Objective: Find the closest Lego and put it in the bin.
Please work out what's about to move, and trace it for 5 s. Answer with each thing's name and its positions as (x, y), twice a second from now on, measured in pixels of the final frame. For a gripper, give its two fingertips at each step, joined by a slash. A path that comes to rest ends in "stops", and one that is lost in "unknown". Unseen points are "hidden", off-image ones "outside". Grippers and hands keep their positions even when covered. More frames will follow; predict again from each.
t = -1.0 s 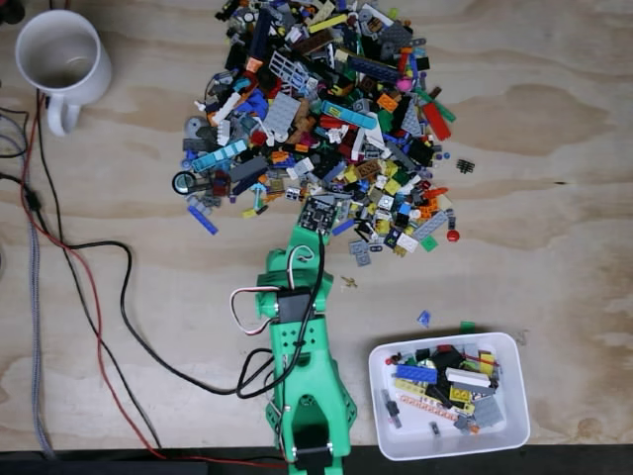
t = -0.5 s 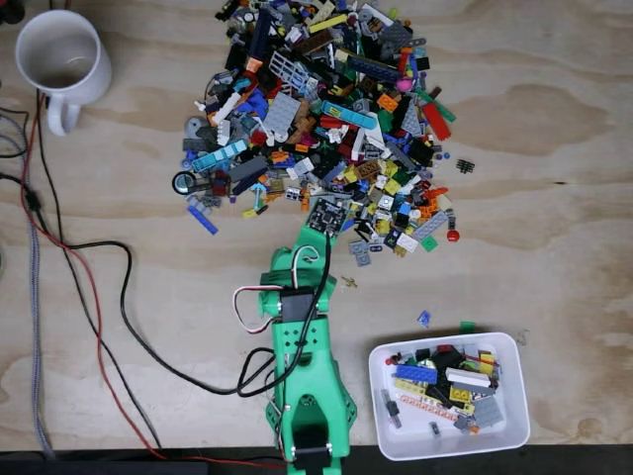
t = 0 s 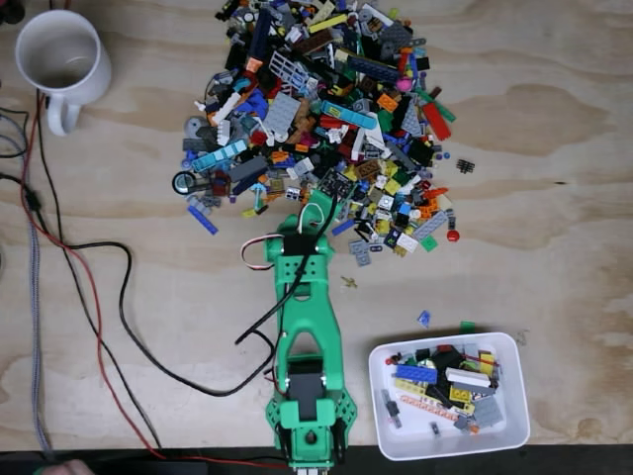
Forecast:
gripper: (308, 250)/(296, 263) (326, 240)/(316, 248) (322, 239)/(316, 245) (328, 244)/(325, 247) (322, 309)/(307, 317) (291, 321)/(283, 335) (230, 336)/(228, 353) (211, 371)/(215, 388) (209, 374)/(212, 390) (213, 372)/(215, 385) (208, 371)/(210, 380)

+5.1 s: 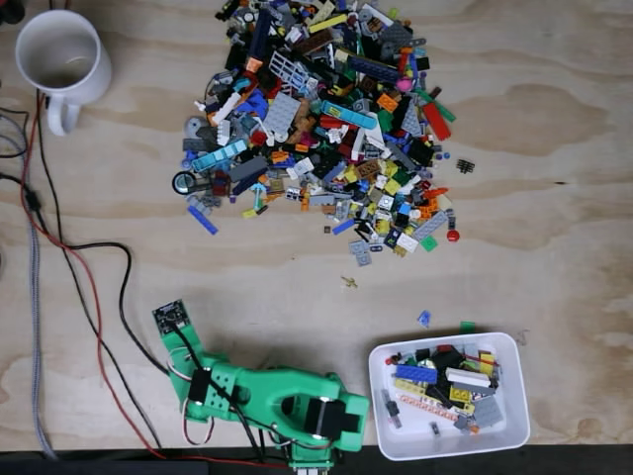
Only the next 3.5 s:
gripper: (208, 371)/(210, 380) (224, 358)/(226, 368) (230, 309)/(230, 319) (374, 279)/(367, 285) (432, 358)/(421, 359) (461, 363)/(437, 364) (354, 251)/(347, 257) unknown

